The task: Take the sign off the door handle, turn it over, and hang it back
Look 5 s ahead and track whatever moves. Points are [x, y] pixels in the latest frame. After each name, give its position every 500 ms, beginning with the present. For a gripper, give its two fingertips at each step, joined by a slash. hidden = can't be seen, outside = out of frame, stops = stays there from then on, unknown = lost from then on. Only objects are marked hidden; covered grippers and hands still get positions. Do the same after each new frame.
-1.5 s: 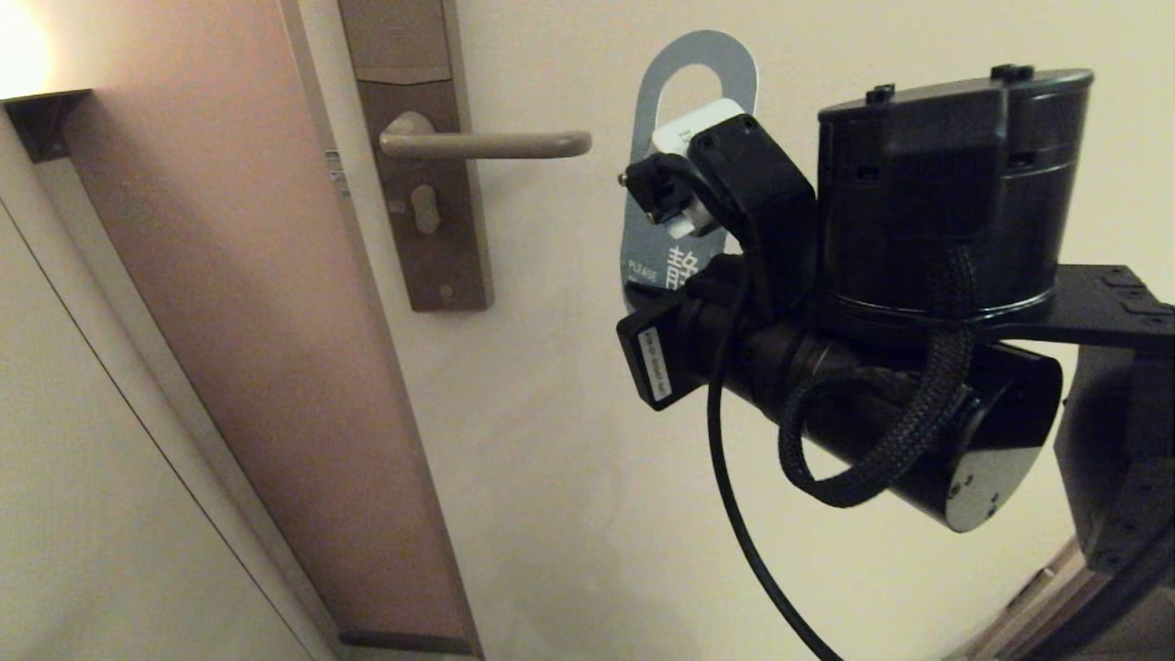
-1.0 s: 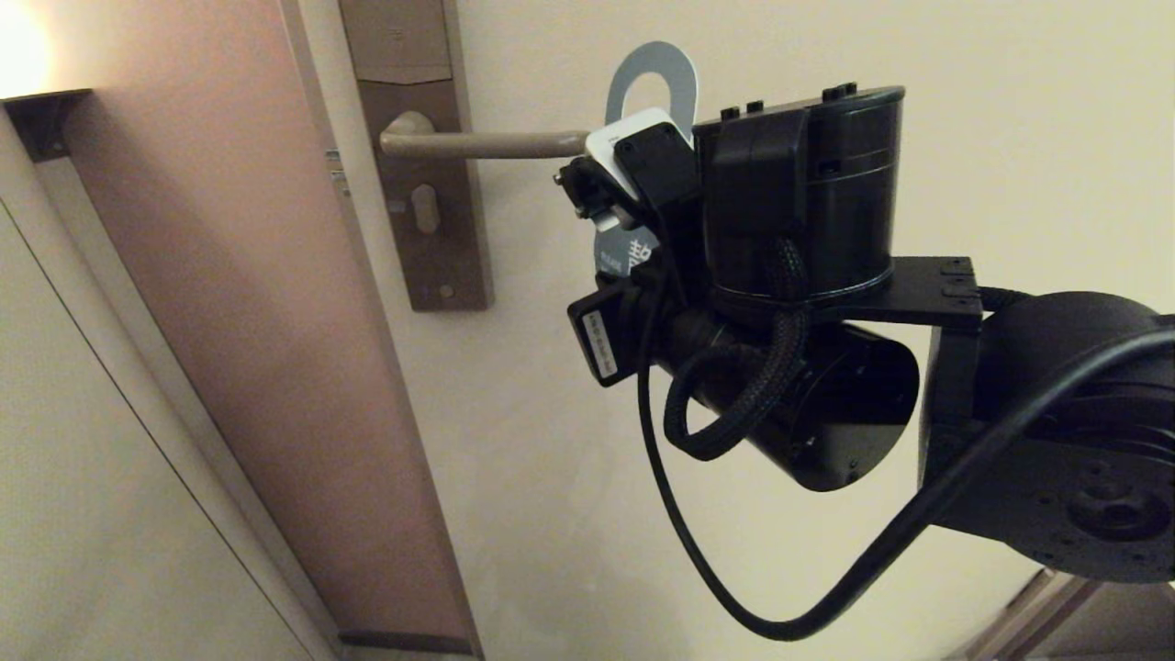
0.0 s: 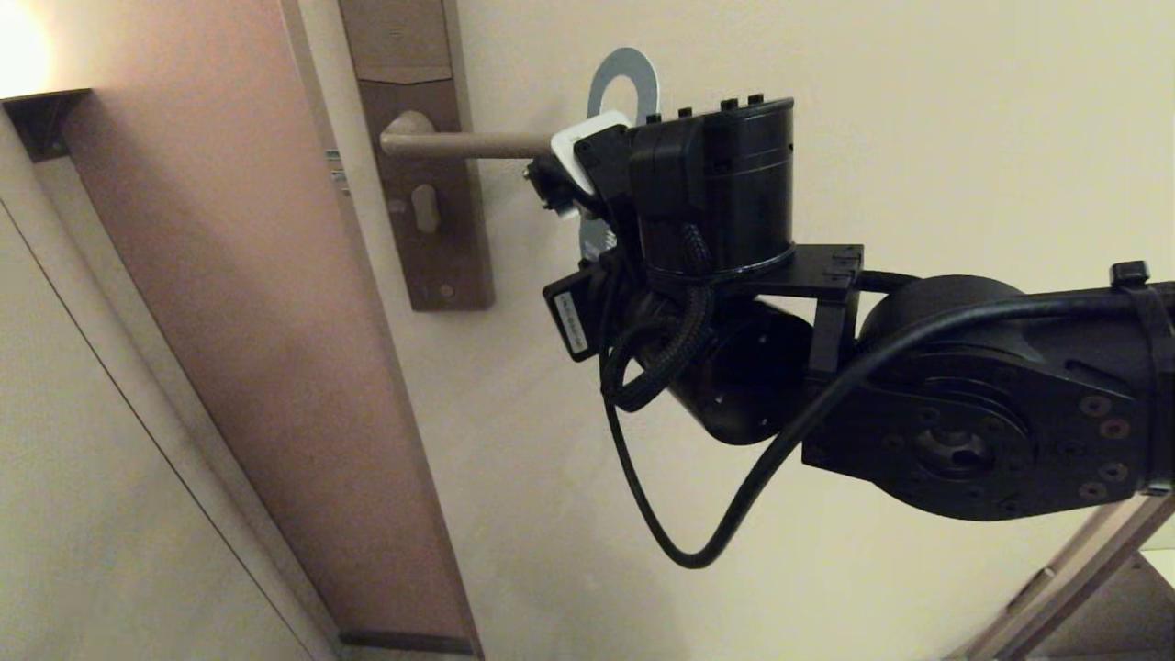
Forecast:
two-sided door hanger sign: [619, 174] [608, 179] [596, 183] [557, 197] [522, 194] [491, 206] [472, 223] [469, 224] [464, 224] hidden hidden
robot's right gripper: [593, 268]/[605, 263] [584, 272]/[597, 267] [560, 279]/[573, 273] [534, 297]/[547, 291] [522, 288]/[535, 282] [496, 298]/[508, 292] [486, 313]/[498, 307] [475, 325]/[506, 308] [456, 330]/[532, 288] [469, 320]/[567, 258] [485, 339]/[602, 256]

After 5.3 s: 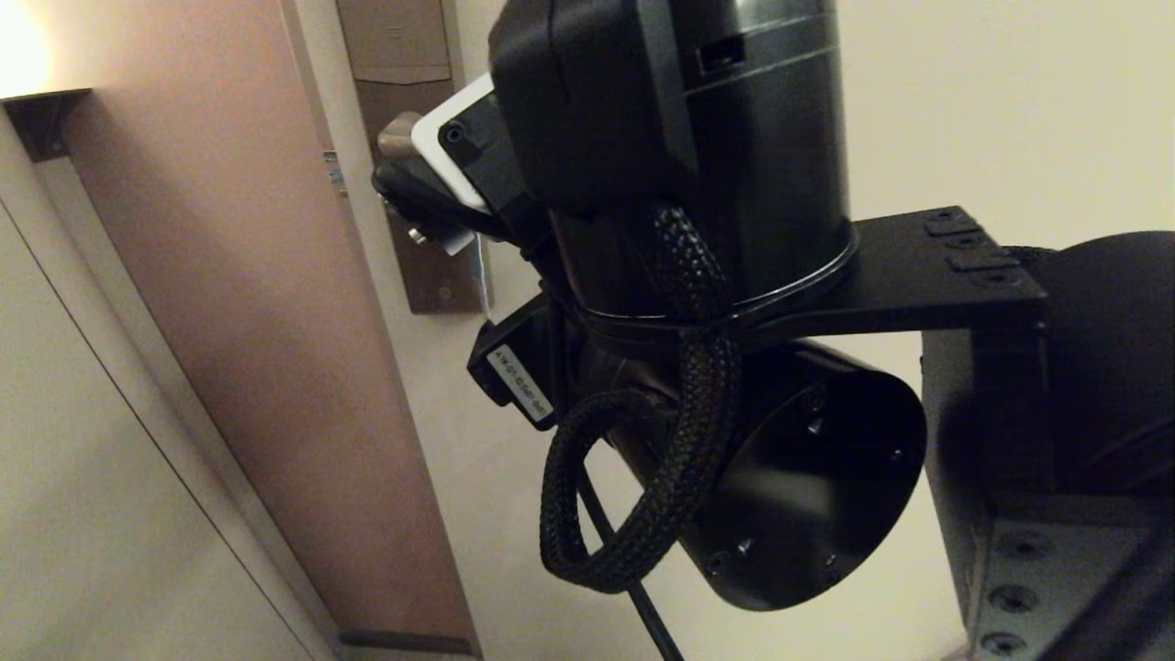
two-sided door hanger sign: [464, 224] [464, 224] hidden hidden hidden [415, 223] stops
robot's right gripper: [494, 328]/[619, 242] [526, 284]/[587, 246] [500, 247]/[503, 246] [464, 258]/[466, 257] [425, 245]/[428, 244] [399, 255]/[401, 254] [389, 273]/[391, 272] [420, 265]/[422, 264] [443, 266]/[445, 266] [498, 270]/[500, 268] [662, 280]/[664, 278]

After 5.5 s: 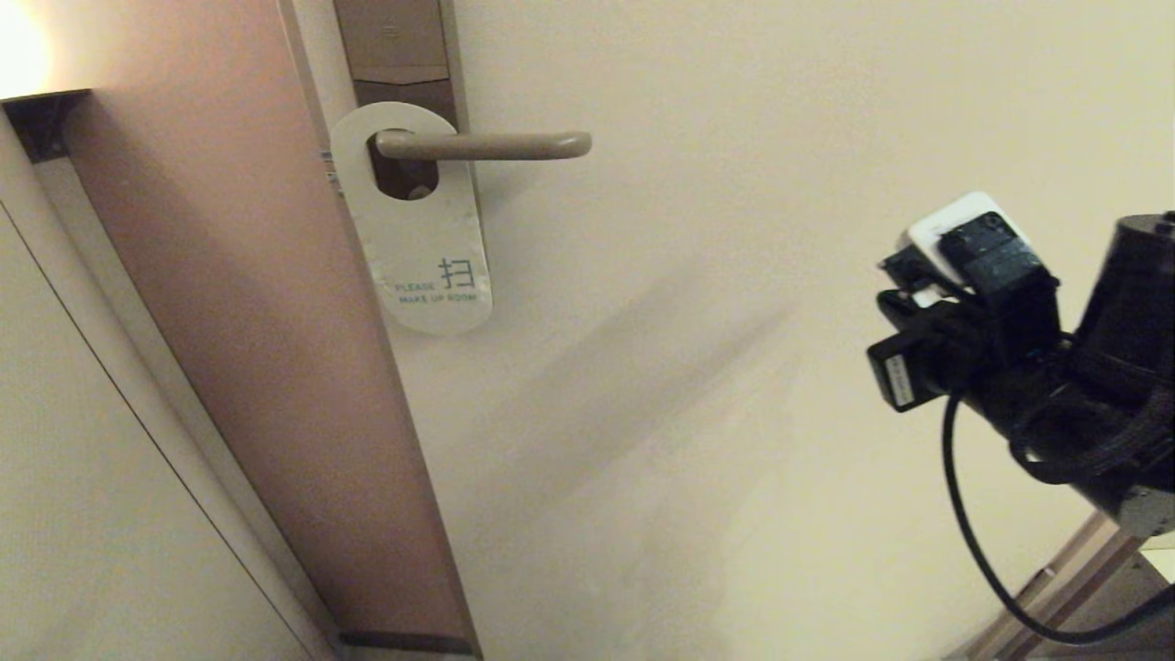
robot's right gripper: [886, 298]/[888, 297] [1106, 335]/[1109, 334] outside [1173, 657]/outside outside stops

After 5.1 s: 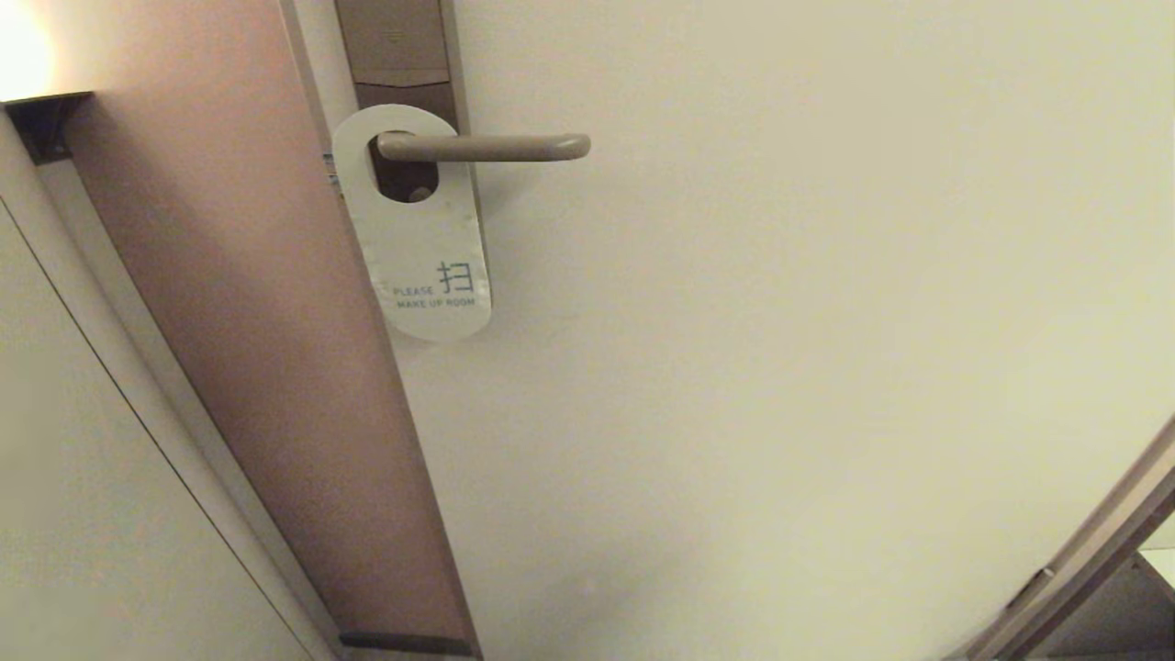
robot's left gripper: outside [37, 327]/[39, 327] [195, 306]/[196, 306] [232, 355]/[233, 356] [282, 375]/[282, 376] [304, 319]/[304, 320] [305, 302]/[304, 317] [311, 267]/[296, 313] [333, 265]/[309, 320] [354, 260]/[328, 319] [373, 261]/[344, 323]

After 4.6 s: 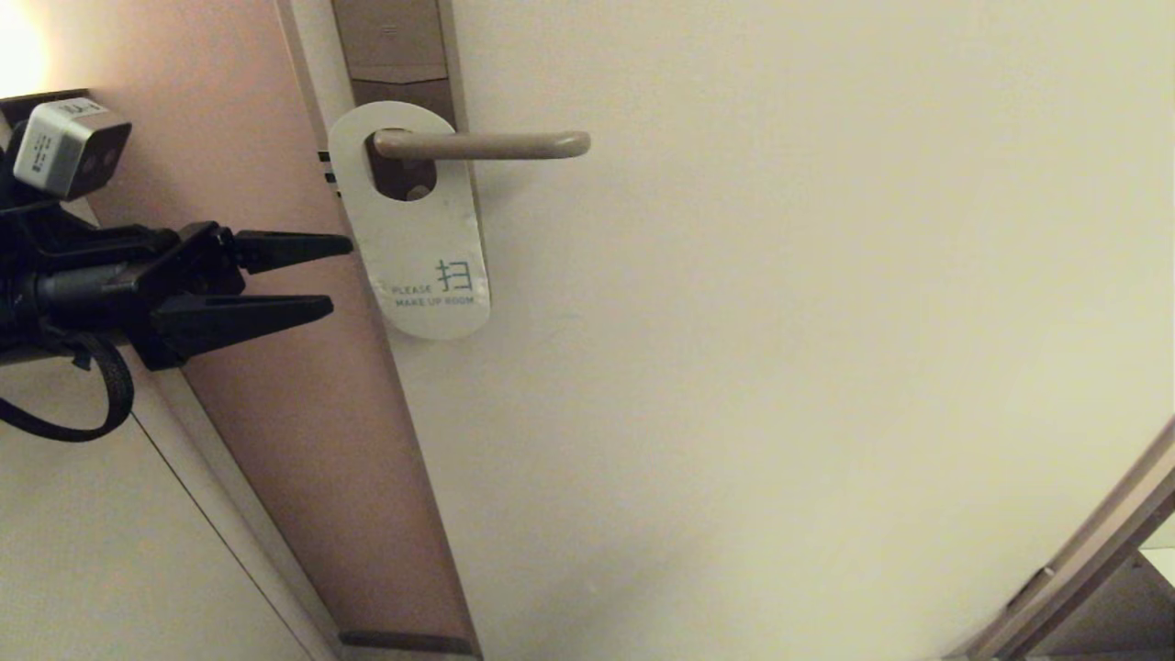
robot's left gripper: [358, 260]/[331, 319] [375, 261]/[347, 323] [351, 255]/[327, 315] [338, 251]/[315, 310] [362, 244]/[340, 301] [376, 244]/[351, 305] [404, 251]/[375, 316] [420, 266]/[410, 320] [431, 261]/[422, 316] [440, 253]/[430, 311] [437, 252]/[431, 287]

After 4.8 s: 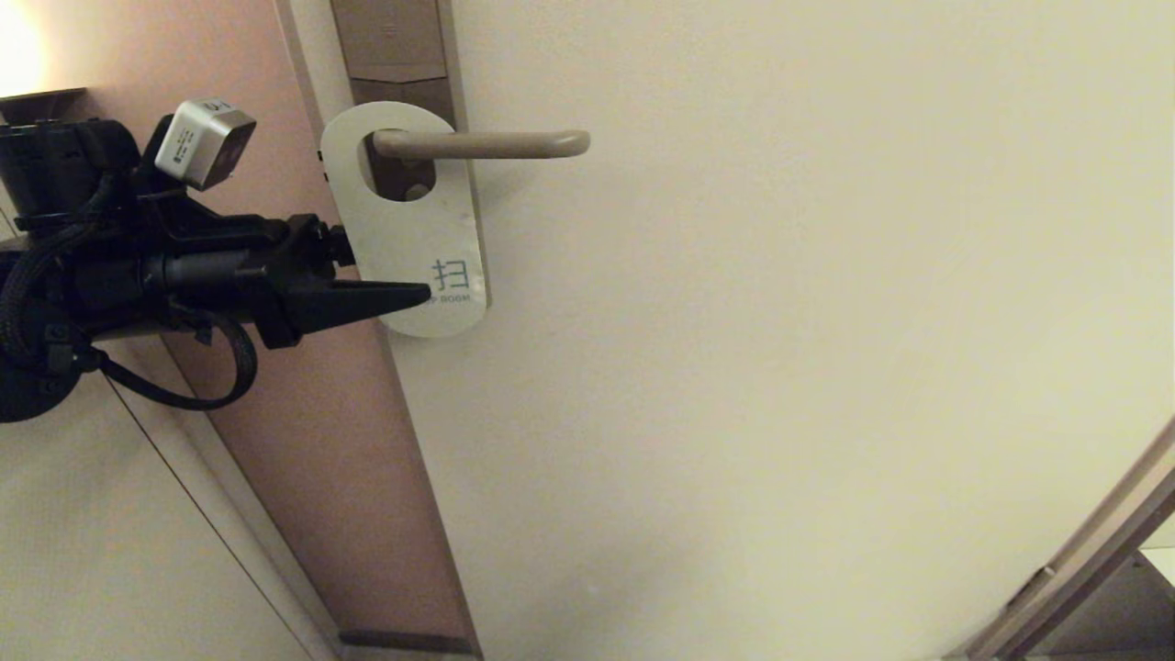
two-sided door hanger sign: [406, 220] [394, 222] [383, 223] [371, 222] [375, 223] [376, 223] [387, 231] [414, 233] [443, 236] [471, 239] [493, 231]
robot's left gripper: [439, 252]/[430, 302] [432, 264]/[431, 267] [419, 260]/[419, 261] [408, 257]/[408, 259] [412, 247]/[413, 248] [417, 258]/[419, 259] [417, 256]/[420, 257] [444, 256]/[447, 258] [479, 259]/[482, 261] [510, 259]/[514, 261] [521, 240]/[525, 242]

